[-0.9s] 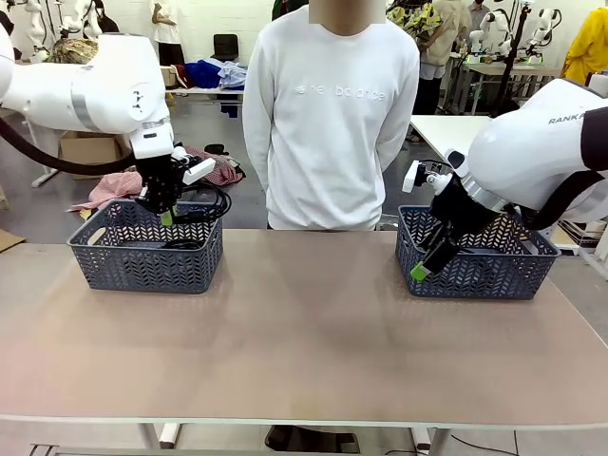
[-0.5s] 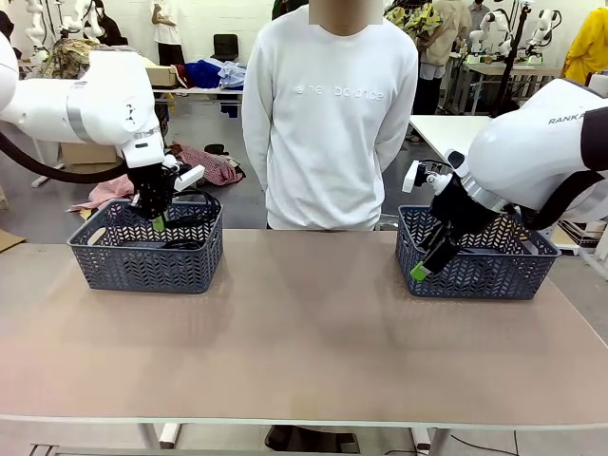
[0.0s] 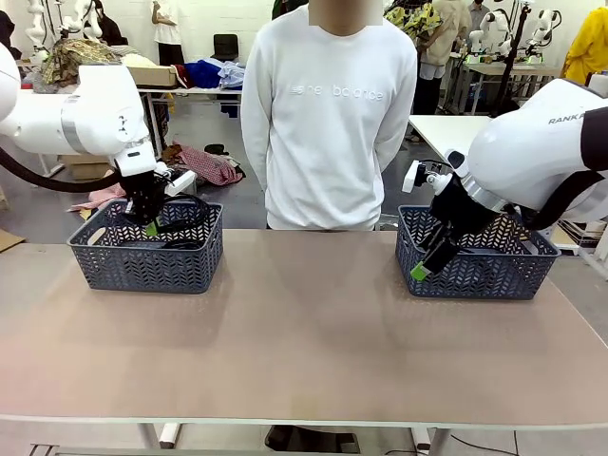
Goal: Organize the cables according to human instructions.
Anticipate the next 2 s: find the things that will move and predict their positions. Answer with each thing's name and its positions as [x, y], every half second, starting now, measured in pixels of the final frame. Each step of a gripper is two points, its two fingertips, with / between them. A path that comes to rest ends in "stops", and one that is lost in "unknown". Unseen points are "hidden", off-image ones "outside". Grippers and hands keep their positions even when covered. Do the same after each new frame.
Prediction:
coiled black cable: [180, 215] [174, 244] stops
robot's left gripper: [153, 233]/[156, 231] [148, 236]/[159, 224] [143, 229]/[163, 208] stops

